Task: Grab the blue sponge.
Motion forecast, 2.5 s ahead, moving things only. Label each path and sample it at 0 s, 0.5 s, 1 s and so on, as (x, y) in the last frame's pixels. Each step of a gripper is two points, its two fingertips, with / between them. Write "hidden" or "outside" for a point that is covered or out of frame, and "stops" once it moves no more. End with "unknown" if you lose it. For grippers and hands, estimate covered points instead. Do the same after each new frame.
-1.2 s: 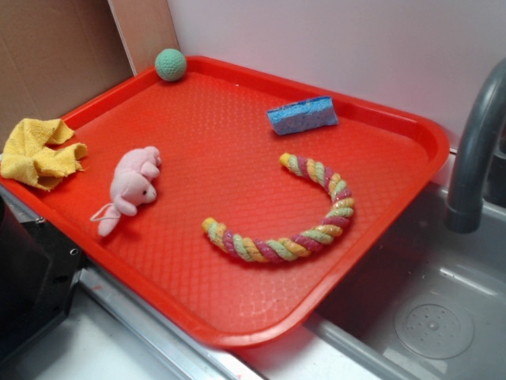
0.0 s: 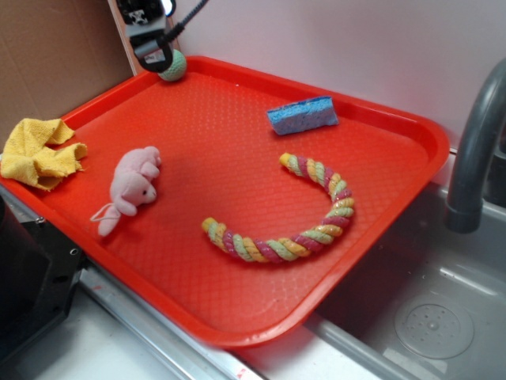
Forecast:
blue sponge: (302, 116) (302, 116) (302, 116) (301, 116) (298, 116) (235, 62)
robot's right gripper: (176, 28)/(177, 68) (209, 65)/(209, 96) (259, 86)/(265, 115) (292, 108)/(302, 138) (295, 117)/(302, 138) (216, 66)/(223, 83)

